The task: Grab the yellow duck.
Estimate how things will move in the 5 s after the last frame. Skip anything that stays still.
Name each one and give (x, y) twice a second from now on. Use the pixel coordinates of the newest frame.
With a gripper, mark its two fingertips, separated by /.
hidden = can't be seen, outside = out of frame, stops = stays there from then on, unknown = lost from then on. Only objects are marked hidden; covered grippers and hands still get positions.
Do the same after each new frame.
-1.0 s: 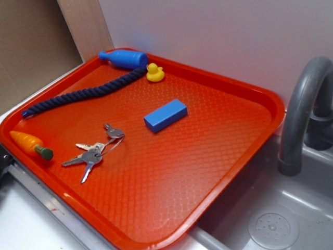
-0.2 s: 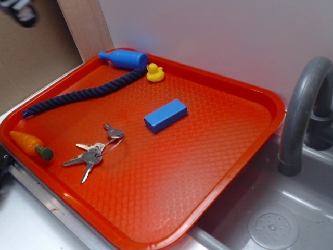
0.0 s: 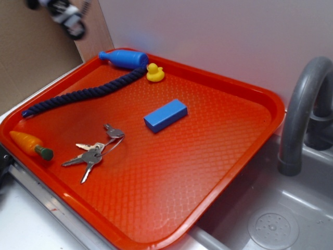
yellow rubber duck: (155, 73) (155, 73) (157, 74) (162, 75) (166, 77) (166, 77) (166, 77) (173, 76) (172, 75) (139, 64) (75, 28)
blue toy bottle: (125, 59) (125, 59) (119, 62) (121, 61) stops
black robot gripper: (79, 37)/(69, 22) (128, 61)/(125, 43) (145, 92)/(145, 67) (143, 86)/(132, 67) (142, 79)/(118, 66) (151, 82)/(122, 66) (169, 97)/(138, 76) (182, 96)/(152, 76) (185, 91)/(158, 74) (154, 78)/(129, 63) (91, 44)/(66, 27)

